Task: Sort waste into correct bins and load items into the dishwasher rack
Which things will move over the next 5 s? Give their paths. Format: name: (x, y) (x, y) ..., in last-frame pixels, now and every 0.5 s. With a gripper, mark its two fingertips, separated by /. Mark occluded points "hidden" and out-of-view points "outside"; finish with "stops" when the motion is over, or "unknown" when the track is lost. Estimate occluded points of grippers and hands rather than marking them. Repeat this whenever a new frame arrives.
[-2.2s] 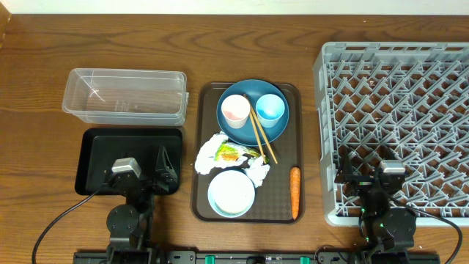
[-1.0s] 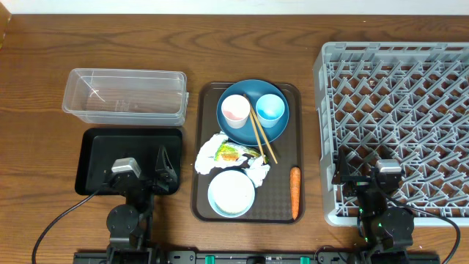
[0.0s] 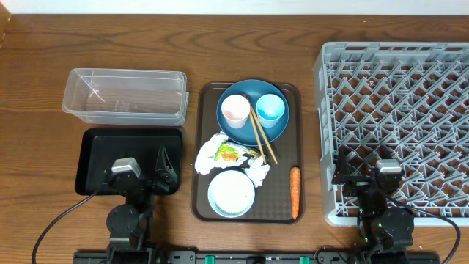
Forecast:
robot's left gripper: (126, 153)/(162, 147) (126, 153)/(162, 147) (126, 153)/(162, 147) (145, 150)/(177, 150) (142, 154)/(178, 157) (150, 152)/(184, 145) (148, 164)/(170, 159) (162, 161)/(183, 159) (203, 159)/(223, 162) (239, 167)/(258, 173) (247, 169)/(265, 175)

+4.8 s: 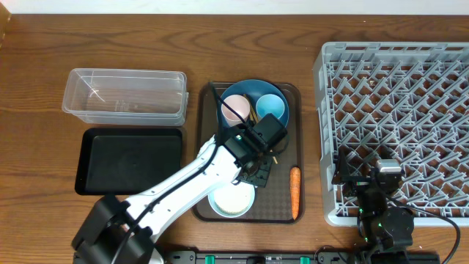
clear plastic bin: (125, 97) (125, 97) (125, 97) (125, 97) (125, 97) (125, 97) (125, 97) (125, 97) (125, 97) (130, 100) (136, 103)
robot's left gripper: (244, 171)/(262, 177) (247, 170)/(265, 176) (250, 169)/(267, 174) (253, 174)/(257, 176) (256, 171)/(257, 172) (215, 138)/(216, 138) (158, 93)/(159, 92) (152, 91)/(153, 90) (165, 101)/(166, 100) (174, 110)/(175, 110) (182, 110)/(182, 110)

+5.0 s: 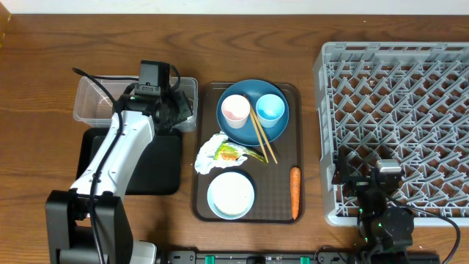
yellow-green foil wrapper: (237, 153) (237, 153) (237, 153) (237, 153) (238, 153) (245, 155) (246, 155) (246, 154) (246, 153) (245, 154) (242, 155)
robot's left gripper: (182, 110)/(182, 110) (165, 103)/(188, 95) (153, 146)/(180, 138) (192, 148)/(218, 152) (211, 149)/(236, 156) (221, 153)/(225, 154) (223, 150)/(224, 150) (216, 135)/(218, 135) (208, 146)/(235, 154) (215, 150)/(241, 155) (225, 152)/(231, 153)

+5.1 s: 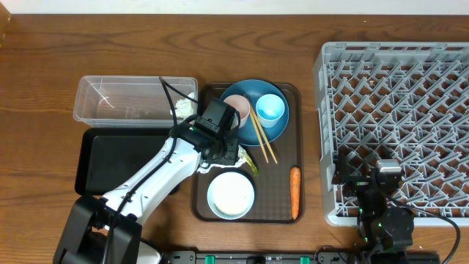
yellow-green foil wrapper: (241, 155) (238, 148) (207, 123) (166, 92) (159, 95) (155, 100) (152, 103) stops
robot's left gripper: (226, 153)/(230, 153) (228, 148)/(229, 148) (211, 128)/(212, 128) (157, 96)/(158, 96) (130, 105)/(145, 97) (133, 112)/(162, 100) (165, 162)/(193, 153) (192, 153)/(220, 149) (201, 158)/(228, 155) (204, 156)/(230, 154) (207, 154)/(230, 155)

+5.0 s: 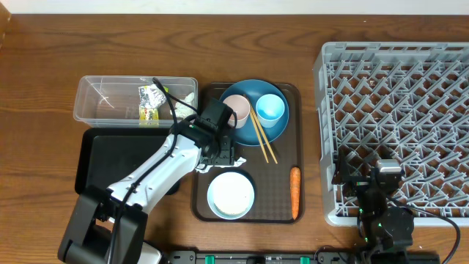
large crumpled white napkin: (216, 155) (219, 155) (199, 134) (162, 99) (150, 98) (145, 106) stops
robot's left gripper: (207, 154)/(230, 155) (215, 159)/(216, 159) (209, 136)/(210, 136) (157, 106)/(158, 105) (135, 99)/(138, 97) (119, 99)/(144, 85) (150, 158)/(180, 142) (170, 180)/(194, 170) (212, 173)/(239, 173) (233, 175)/(243, 175) (249, 187)/(259, 188)

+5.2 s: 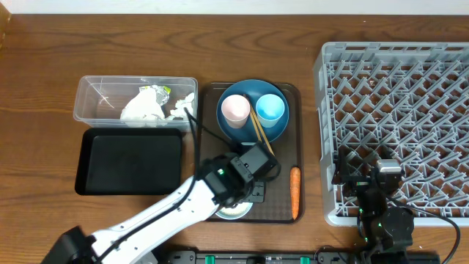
light blue bowl of rice: (231, 195) (231, 195) (231, 195) (230, 195) (229, 195) (223, 192) (209, 178) (181, 161) (154, 153) (151, 157) (157, 164)
robot's left gripper: (247, 188)/(258, 189) (249, 193)/(260, 194) (252, 198)/(263, 200) (248, 200)/(258, 201) (248, 198)/(253, 199) (247, 198)/(248, 198) (233, 186)/(234, 186) (206, 160)/(207, 160) (173, 148)/(174, 148) (172, 152)/(173, 151) (181, 158)/(182, 158)

